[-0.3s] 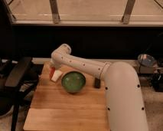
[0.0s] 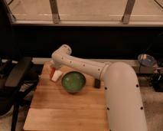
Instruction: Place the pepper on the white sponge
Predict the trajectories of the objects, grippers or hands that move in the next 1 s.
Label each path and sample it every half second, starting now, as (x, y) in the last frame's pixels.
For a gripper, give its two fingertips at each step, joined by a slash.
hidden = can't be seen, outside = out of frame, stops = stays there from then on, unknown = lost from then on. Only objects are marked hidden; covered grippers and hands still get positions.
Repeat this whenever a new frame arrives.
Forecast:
red pepper: (52, 72) (54, 73) (56, 74)
robot's right gripper: (54, 69)/(53, 69) (56, 70)/(55, 69) (61, 72)/(55, 69)

